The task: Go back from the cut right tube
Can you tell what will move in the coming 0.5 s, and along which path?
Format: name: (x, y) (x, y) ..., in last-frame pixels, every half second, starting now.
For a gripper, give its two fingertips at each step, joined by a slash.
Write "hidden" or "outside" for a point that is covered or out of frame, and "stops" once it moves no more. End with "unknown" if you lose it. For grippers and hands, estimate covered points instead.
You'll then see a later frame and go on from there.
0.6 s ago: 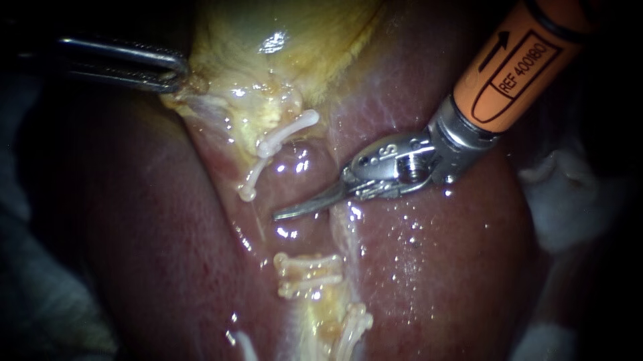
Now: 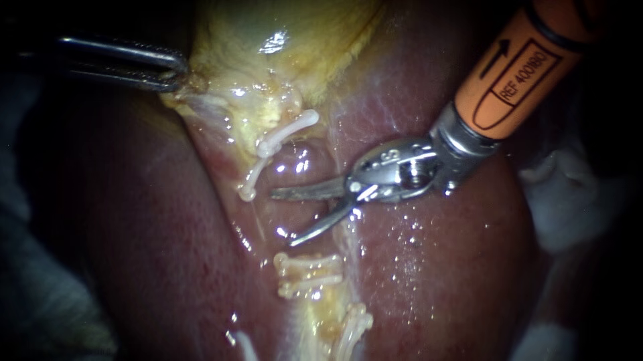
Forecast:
right gripper (curved scissors): (270, 194)/(289, 245) (328, 179)/(331, 239)

